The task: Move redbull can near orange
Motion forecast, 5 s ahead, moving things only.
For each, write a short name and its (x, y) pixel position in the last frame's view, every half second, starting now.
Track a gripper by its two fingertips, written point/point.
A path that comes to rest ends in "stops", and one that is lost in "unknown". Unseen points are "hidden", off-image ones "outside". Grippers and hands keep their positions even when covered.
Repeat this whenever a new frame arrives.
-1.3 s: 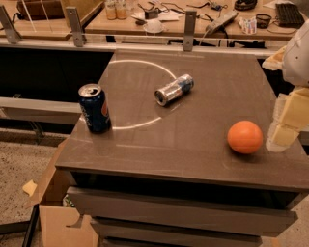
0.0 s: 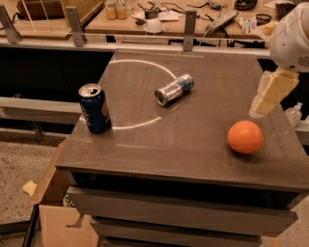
robot gripper: (253, 32)/(254, 115) (248, 25)/(250, 107) (242, 18)/(245, 100) (233, 16)/(240, 96) (216, 24)/(232, 97) (199, 32)/(223, 98) (186, 42)/(215, 102) (175, 47)/(205, 104) (168, 51)/(199, 105) (165, 54)/(197, 106) (165, 67)/(188, 103)

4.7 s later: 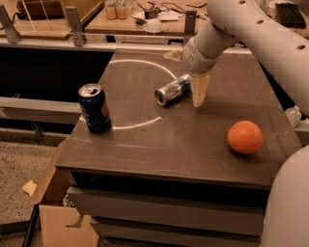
silver and blue Red Bull can: (174, 90) (174, 90) (176, 88) (185, 85) (206, 81) (221, 88) (231, 98) (234, 102) (232, 103) (232, 108) (233, 108)
robot gripper: (164, 55)/(196, 106) (166, 72)/(185, 100) (171, 77)/(184, 95) (181, 76)/(194, 91) (203, 71)/(217, 86) (217, 79)/(232, 93) (226, 88)/(243, 103) (228, 93)/(246, 107) (225, 94)/(243, 108) (224, 91)/(250, 112) (225, 77)/(269, 114)

